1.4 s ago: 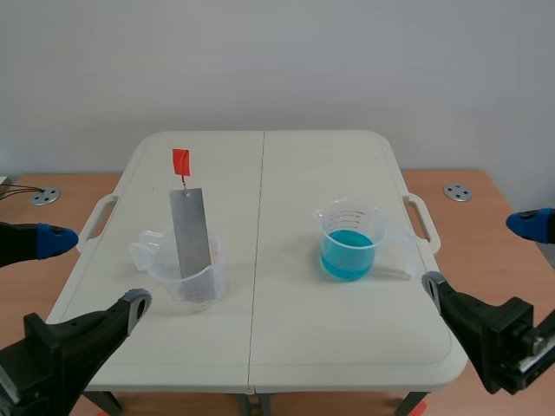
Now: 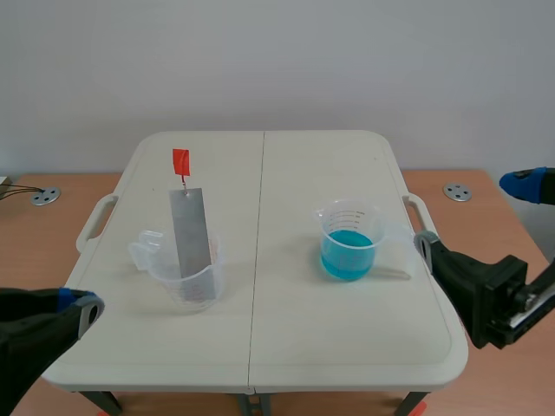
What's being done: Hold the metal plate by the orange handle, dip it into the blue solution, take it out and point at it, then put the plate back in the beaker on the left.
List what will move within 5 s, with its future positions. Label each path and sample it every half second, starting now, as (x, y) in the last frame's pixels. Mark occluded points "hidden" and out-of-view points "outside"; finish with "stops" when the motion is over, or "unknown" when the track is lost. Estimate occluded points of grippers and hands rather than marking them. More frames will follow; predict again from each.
metal plate with orange handle: (192, 237) (192, 237) (192, 237) (192, 237) (192, 237) (192, 237) (187, 237) (179, 238) (169, 238) (164, 221) (162, 194)
robot's left gripper: (102, 303) outside outside outside outside outside outside outside outside outside outside
robot's right gripper: (475, 209) (396, 161) (316, 147) (250, 155) (194, 152) (160, 167) (157, 170) (158, 170) (138, 171) (135, 159) (137, 116)

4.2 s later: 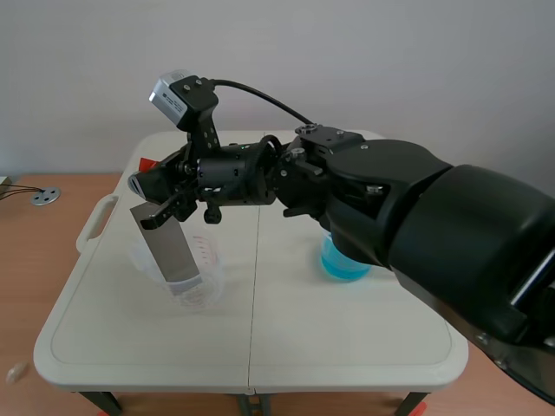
metal plate with orange handle: (165, 237) (163, 210) (161, 183) (173, 157) (217, 129) (284, 107) (349, 114) (385, 115) (390, 113) stops
robot's left gripper: outside outside outside outside outside outside outside (135, 185) (235, 192) (282, 180) (323, 184)
robot's right gripper: (136, 175) (130, 134) (130, 98) (151, 64) (198, 21) (280, 3) (357, 27) (404, 20) stops

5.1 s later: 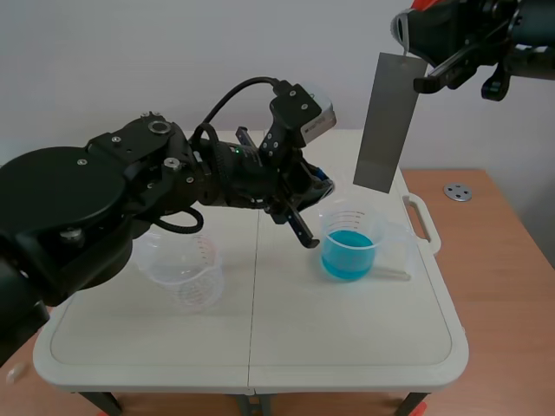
metal plate with orange handle: (390, 113) (390, 113) (389, 115) (382, 129) (375, 150) (368, 182) (361, 213) stops
robot's left gripper: (328, 184) (335, 178) (290, 182) (141, 172) (8, 284) outside outside outside stops
robot's right gripper: (406, 19) (405, 19) (406, 19) (387, 44) (382, 70) (377, 108) (369, 155) (364, 159) stops

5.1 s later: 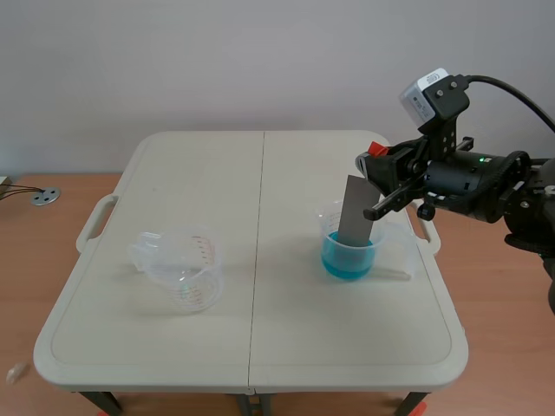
metal plate with orange handle: (357, 215) (356, 197) (355, 164) (356, 144) (357, 123) (361, 113) stops
robot's left gripper: outside outside outside outside (79, 209) (210, 181) (285, 185) (320, 179) (320, 179) (312, 181) (201, 197)
robot's right gripper: (364, 159) (366, 144) (361, 91) (374, 38) (371, 24) (376, 19) stops

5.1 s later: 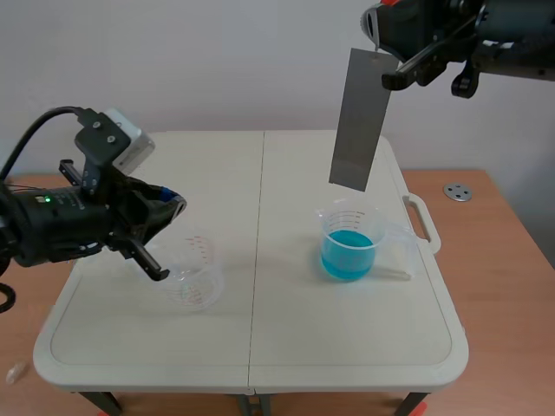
metal plate with orange handle: (362, 109) (325, 84) (252, 62) (180, 86) (139, 112) (142, 141) (146, 170) (156, 196) (166, 219) (175, 238) (187, 240)
robot's left gripper: (182, 202) (58, 289) outside outside outside outside outside outside outside outside outside
robot's right gripper: (376, 14) outside outside outside (86, 12) (97, 58) (110, 88) (126, 119) (141, 148) (152, 173) (161, 184)

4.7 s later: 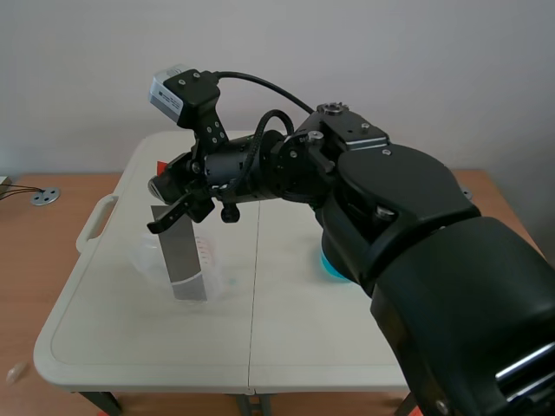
metal plate with orange handle: (179, 244) (192, 237) stops
robot's left gripper: outside outside outside outside outside outside (103, 138) (155, 187) (158, 248) stops
robot's right gripper: (156, 180) (163, 182) (199, 127) (277, 104) (324, 173) (360, 267) (395, 325) (441, 306) (442, 303) (431, 281) (417, 244)

